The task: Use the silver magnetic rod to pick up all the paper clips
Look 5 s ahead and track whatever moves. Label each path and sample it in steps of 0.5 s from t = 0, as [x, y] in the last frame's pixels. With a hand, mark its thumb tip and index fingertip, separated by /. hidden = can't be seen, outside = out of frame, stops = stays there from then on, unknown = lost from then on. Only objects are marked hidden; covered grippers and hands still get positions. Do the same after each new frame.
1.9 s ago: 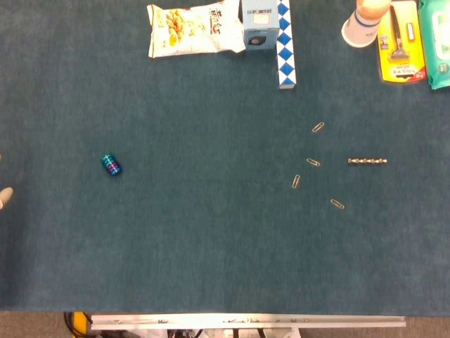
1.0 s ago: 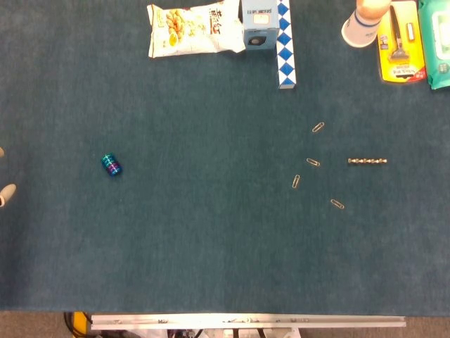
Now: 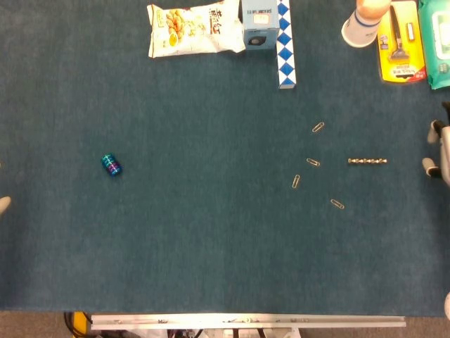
right robot hand: [425, 161]/[431, 141] [405, 162]/[407, 144] [392, 165]/[392, 148] [382, 166]/[382, 153] [380, 167]/[380, 155] [376, 166]/[375, 156] [378, 165]/[378, 155] stops

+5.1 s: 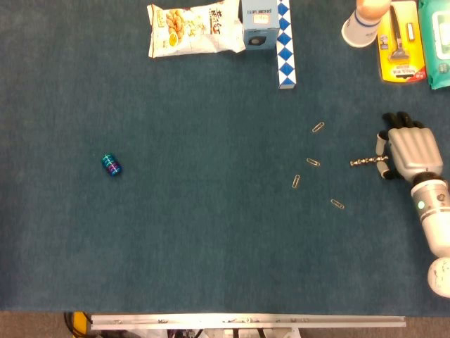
silver magnetic rod: [369, 161] [369, 161] [369, 161] [368, 160] [366, 162] [360, 171] [354, 180] [350, 184] [346, 181] [342, 158] [333, 148]
metal paper clip: [337, 204] [337, 204] [337, 204] [337, 204] [337, 204] [337, 204] [337, 204] [336, 201] [333, 194] [329, 170] [321, 161]
right robot hand: [380, 163]/[379, 154] [378, 163]/[376, 154] [380, 163]/[380, 153] [379, 161]/[378, 151] [376, 162]/[375, 154] [370, 167]/[368, 159] [363, 175]/[359, 168] [358, 179]/[355, 172] [353, 176]/[350, 170] [349, 153]/[346, 146] [339, 142]/[336, 135]

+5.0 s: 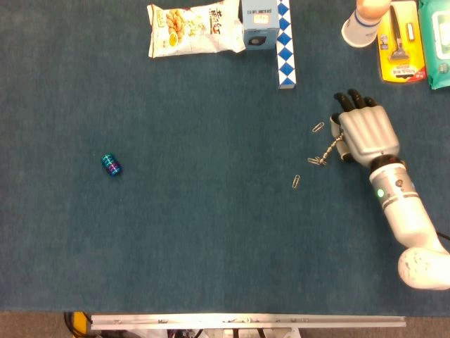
silver magnetic rod: [333, 148] [334, 135] [340, 122] [343, 115] [340, 113] [333, 117] [316, 135] [308, 158] [306, 165] [305, 161] [340, 155]
metal paper clip: [321, 161] [321, 148] [326, 135] [331, 127] [327, 126] [321, 130] [306, 148] [300, 172] [299, 178] [297, 173] [330, 168]
metal paper clip: [314, 161] [316, 149] [323, 135] [328, 126] [322, 125] [316, 129] [300, 149] [295, 174] [293, 180] [292, 175] [323, 170]
metal paper clip: [318, 127] [318, 127] [318, 127] [318, 127] [318, 127] [314, 133] [299, 153] [295, 177] [293, 184] [292, 180] [323, 174]
metal paper clip: [296, 182] [296, 182] [296, 182] [296, 182] [296, 182] [296, 182] [296, 182] [296, 182] [296, 184] [295, 180] [326, 174]
right robot hand: [339, 142]/[336, 135] [340, 131]/[338, 124] [346, 118]/[344, 111] [350, 110]/[348, 103] [346, 109]/[344, 102] [338, 113]/[336, 106] [321, 131]/[318, 124] [313, 154]/[309, 147] [310, 159]/[306, 154] [309, 155]/[305, 149] [345, 151]/[341, 144]

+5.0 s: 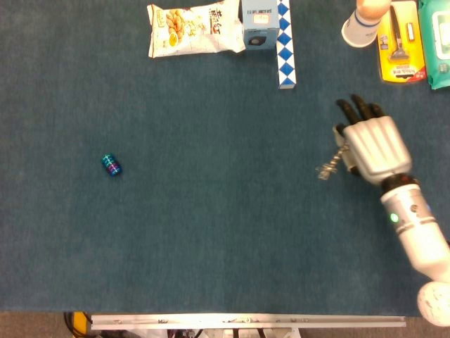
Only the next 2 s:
silver magnetic rod: [340, 155] [381, 156] [391, 151] stops
metal paper clip: [330, 168] [367, 170] [378, 162] stops
metal paper clip: [323, 170] [361, 170] [375, 160] stops
metal paper clip: [323, 174] [361, 174] [376, 161] stops
metal paper clip: [326, 174] [364, 175] [378, 163] stops
right robot hand: [345, 151]/[341, 144] [385, 154]/[382, 147] [393, 163]/[385, 115] [407, 160]/[401, 106] outside

